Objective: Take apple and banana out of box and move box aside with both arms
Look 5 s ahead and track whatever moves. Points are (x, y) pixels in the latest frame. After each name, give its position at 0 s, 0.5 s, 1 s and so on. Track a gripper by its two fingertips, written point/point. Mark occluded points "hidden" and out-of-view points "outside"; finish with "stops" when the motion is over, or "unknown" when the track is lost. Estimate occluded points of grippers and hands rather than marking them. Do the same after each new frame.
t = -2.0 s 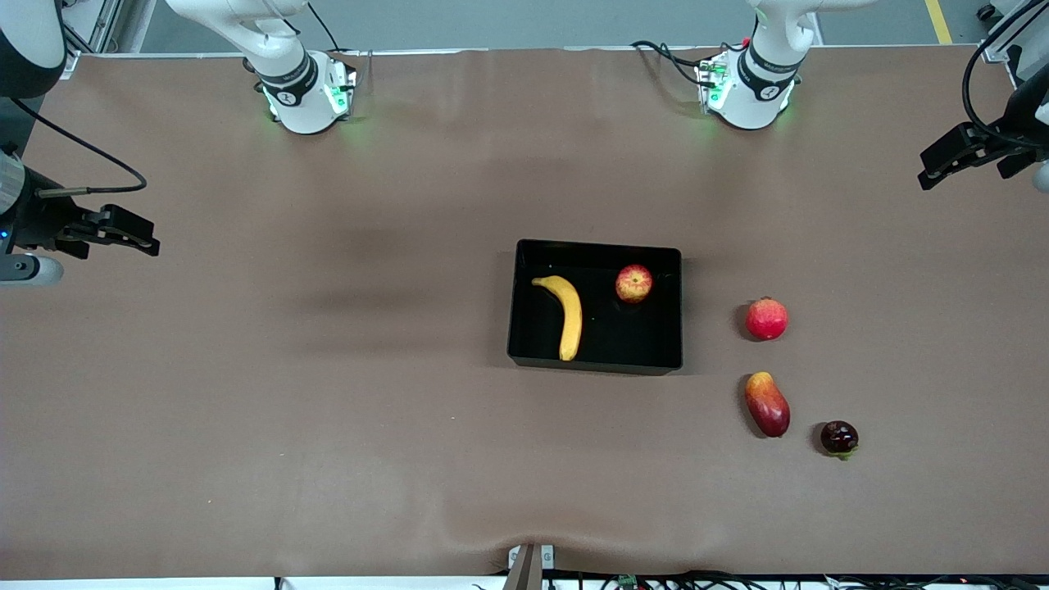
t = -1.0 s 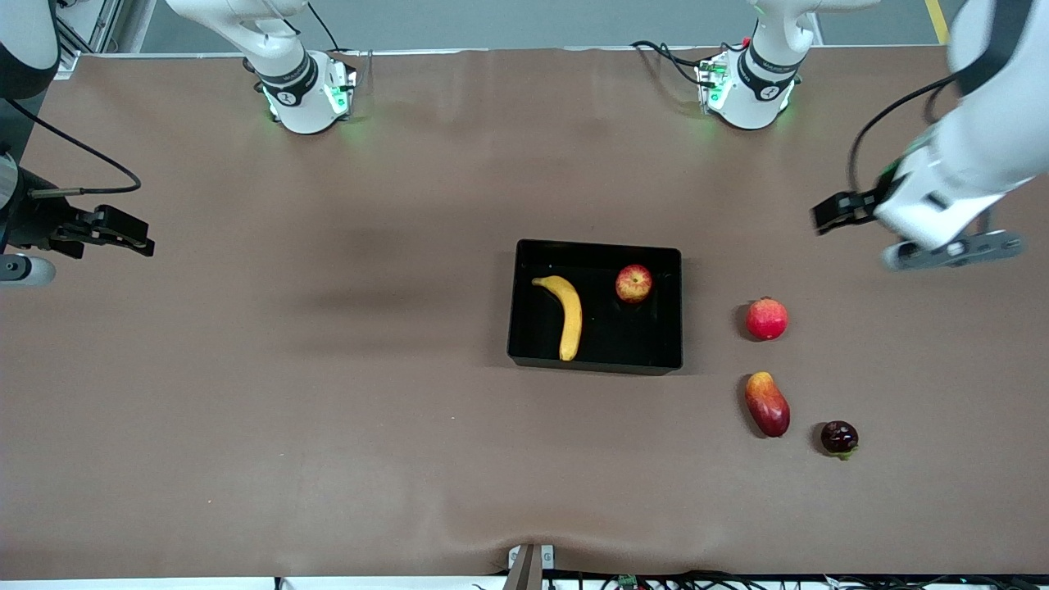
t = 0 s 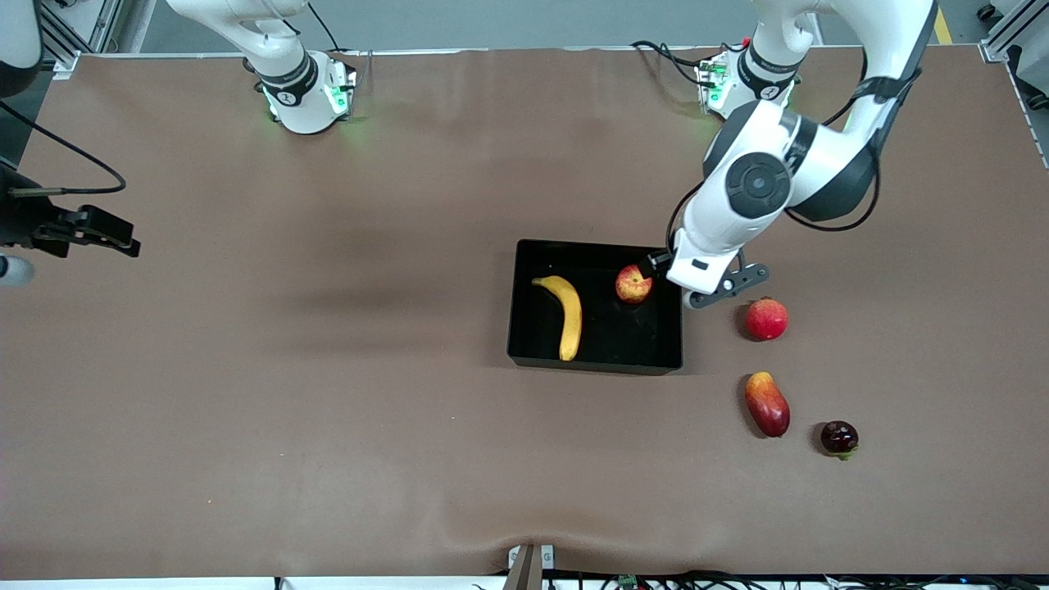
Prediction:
red-yellow apple: (633, 284) (633, 284) hidden hidden (633, 284) hidden hidden hidden (834, 338) stops
robot's left gripper: (652, 272)/(697, 252) (635, 275)/(677, 256) (617, 285)/(657, 266) (615, 292)/(654, 273) (617, 296)/(655, 278) (616, 293)/(648, 279) (626, 301)/(659, 285) (723, 313)/(764, 298) (804, 337)/(842, 325) (836, 355)/(870, 347) (811, 344)/(844, 338)
robot's right gripper: (71, 251)/(137, 251) (58, 251)/(124, 251) (64, 251)/(130, 251) (68, 252)/(134, 251) (86, 260)/(150, 259) (101, 267)/(164, 265) (128, 278)/(187, 279) (164, 280)/(219, 285) (239, 270)/(292, 280) (312, 285)/(362, 293) (334, 295)/(383, 302)

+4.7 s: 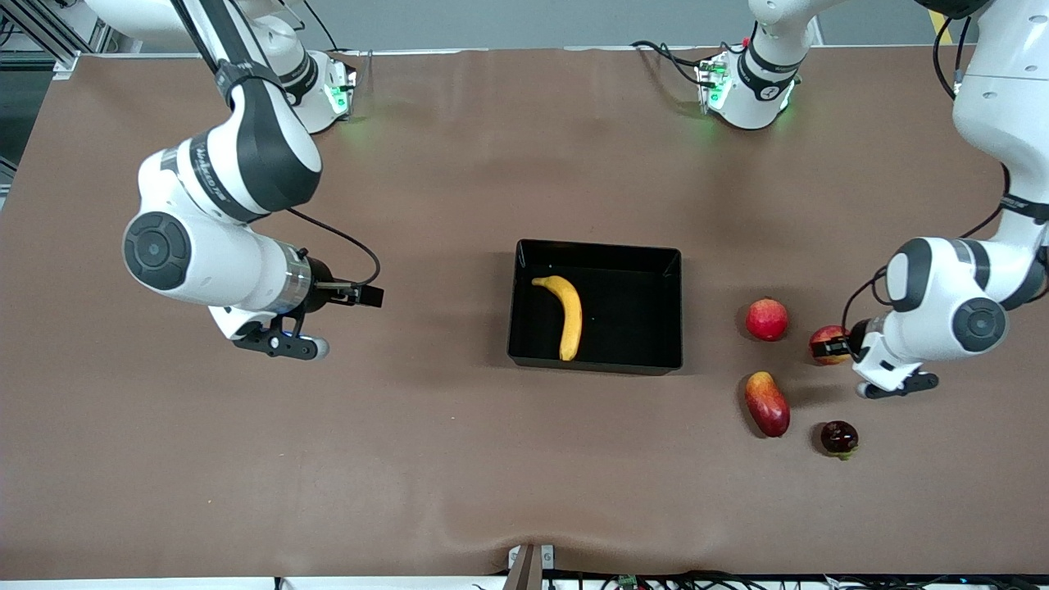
yellow banana: (566, 313) (566, 313) (566, 313) (566, 313) (566, 313) (566, 313) (565, 314) (592, 331) (660, 367) (785, 365) (883, 353)
robot's left gripper: (818, 351)/(850, 344) (807, 340)/(841, 334) (802, 333)/(850, 329) (728, 310)/(777, 299) (602, 299)/(649, 296) (553, 312)/(596, 315) (551, 319)/(581, 321) (563, 332)/(581, 333) (643, 379)/(664, 378) (780, 375)/(802, 376) (883, 360)/(904, 365)
robot's right gripper: (329, 292)/(378, 299) (335, 297)/(385, 304) (337, 314)/(385, 322) (337, 327)/(383, 337) (344, 332)/(388, 343) (353, 337)/(396, 348) (372, 332)/(415, 341) (374, 331)/(418, 339) (375, 331)/(419, 338) (376, 337)/(421, 340) (385, 364)/(430, 356)

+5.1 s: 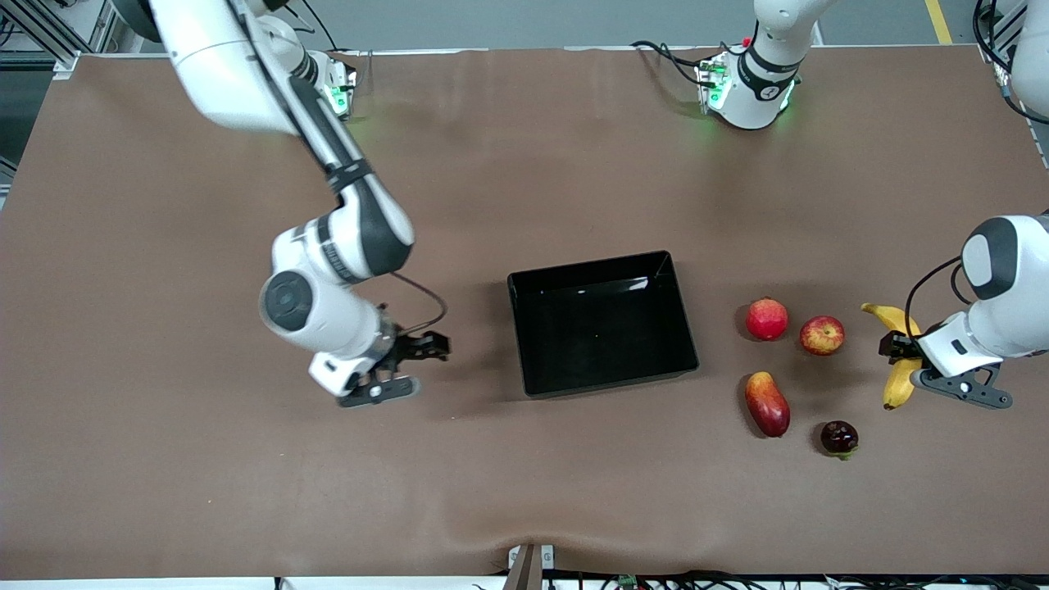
yellow banana: (898, 351) (880, 356) stops
black plastic box: (601, 325) (601, 325) (601, 325) (601, 325) (595, 320) (556, 329) (410, 362) (276, 391) (254, 386) (231, 380) (211, 375)
robot's left gripper: (889, 361)/(910, 367) (872, 370)/(890, 377) (871, 367)/(902, 379) (899, 361)/(954, 370) (900, 291)/(968, 288) (919, 246)/(995, 242) (893, 217)/(965, 211) (895, 186)/(968, 180) (890, 186)/(962, 180) stops
robot's right gripper: (396, 366)/(441, 356) (471, 354)/(514, 337) (496, 347)/(539, 333) (512, 350)/(539, 341) (515, 347)/(517, 347) (472, 353)/(473, 353) (338, 372)/(339, 372) (182, 400)/(184, 400) (138, 389)/(139, 388) (136, 378)/(137, 378) (125, 381)/(147, 382)

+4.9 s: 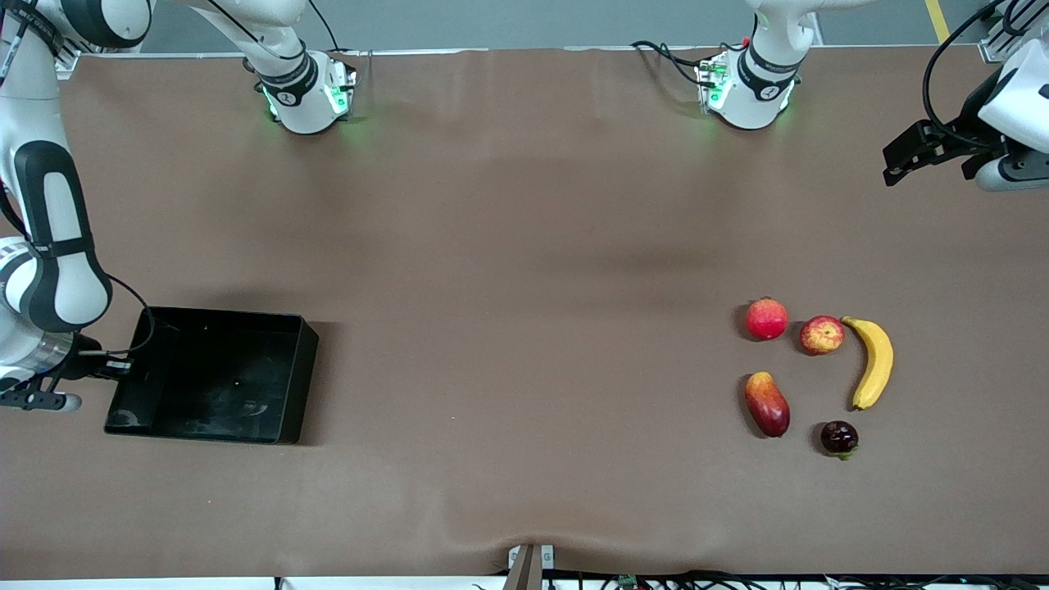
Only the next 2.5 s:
robot's left gripper: (889, 181)/(960, 175) (889, 180)/(961, 173) (894, 175)/(966, 168) (900, 166)/(973, 158) stops
robot's right gripper: (129, 379)/(148, 380) (79, 384)/(130, 385) (107, 327)/(163, 333) (70, 266)/(132, 272) (59, 218)/(123, 224) (65, 198)/(126, 203)

